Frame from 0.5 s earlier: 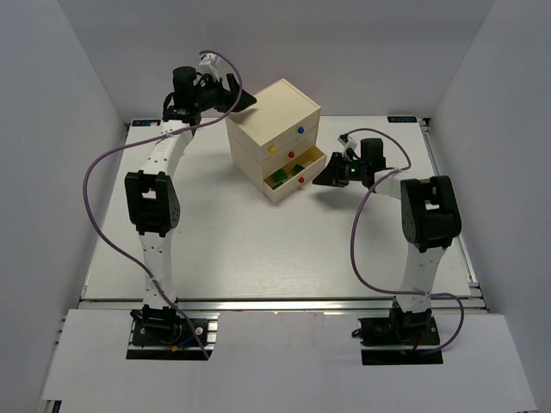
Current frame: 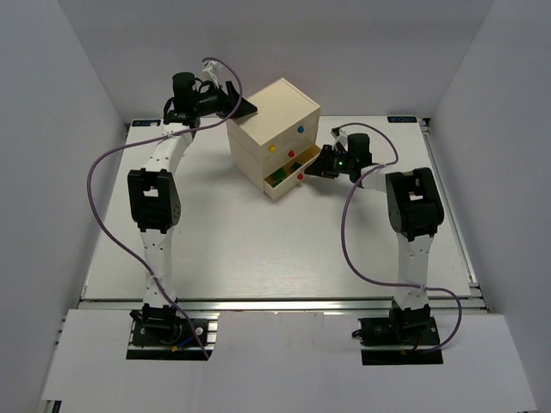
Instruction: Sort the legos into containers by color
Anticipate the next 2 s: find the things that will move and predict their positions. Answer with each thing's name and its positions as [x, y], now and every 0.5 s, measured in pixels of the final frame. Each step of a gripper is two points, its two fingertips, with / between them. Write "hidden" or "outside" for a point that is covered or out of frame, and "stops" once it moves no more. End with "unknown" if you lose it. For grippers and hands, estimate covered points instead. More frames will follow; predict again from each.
cream drawer with red knob: [284, 165] [281, 162] [275, 156] stops
robot's left gripper: [247, 108]/[257, 109] [247, 110]/[257, 112] [246, 110]/[256, 113] [237, 111]/[252, 110] [182, 96]/[206, 89]
robot's right gripper: [305, 171]/[307, 172] [298, 173]/[300, 174] [291, 167]/[294, 168] [308, 177]/[323, 176] [318, 190]/[334, 184]

